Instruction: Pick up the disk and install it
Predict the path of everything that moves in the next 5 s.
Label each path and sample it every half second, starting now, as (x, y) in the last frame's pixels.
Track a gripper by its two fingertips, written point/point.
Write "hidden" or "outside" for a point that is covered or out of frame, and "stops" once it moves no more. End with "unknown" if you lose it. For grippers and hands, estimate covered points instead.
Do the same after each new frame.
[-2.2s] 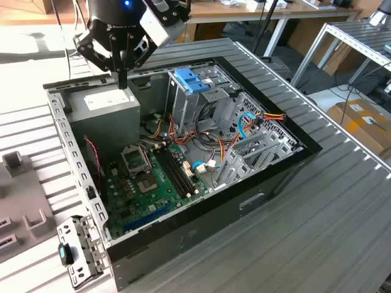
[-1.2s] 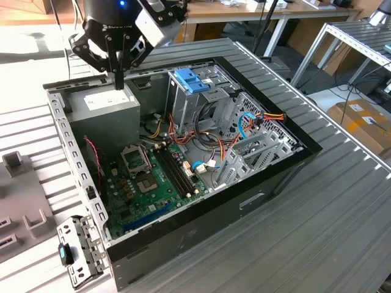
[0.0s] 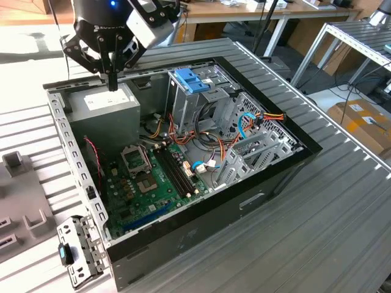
gripper: (114, 89)/(114, 89) (110, 90)/(109, 91) (107, 91)/(107, 91) (104, 92)/(103, 92) (101, 92)/(100, 92) (97, 93)/(96, 93) (93, 94)/(93, 94) (89, 95)/(88, 95) (84, 96)/(84, 96) (82, 97)/(81, 97) (79, 97)/(79, 97)

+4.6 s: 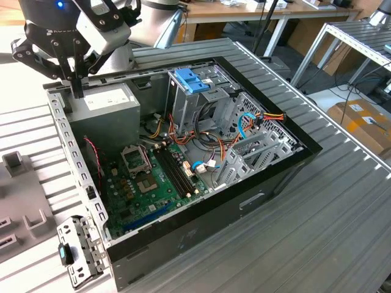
gripper: (81, 97)/(81, 97) (79, 97)/(78, 97) (76, 98)/(75, 98) (72, 99)/(72, 99) (69, 99)/(69, 100) (65, 100)/(65, 100) (61, 101)/(60, 101) (53, 103)/(53, 103) (48, 104)/(47, 104) (42, 105)/(41, 106) (35, 107)/(35, 107)

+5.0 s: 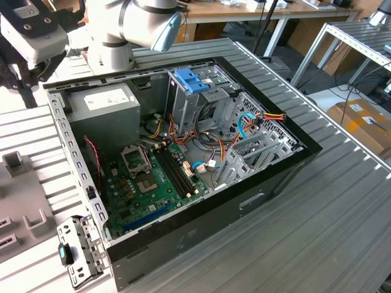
gripper: (35, 107)/(35, 107) (30, 108)/(30, 108) (26, 109)/(26, 109) (22, 110)/(21, 110) (16, 111)/(16, 111) (9, 113)/(8, 113) (3, 114)/(2, 114) outside outside outside outside

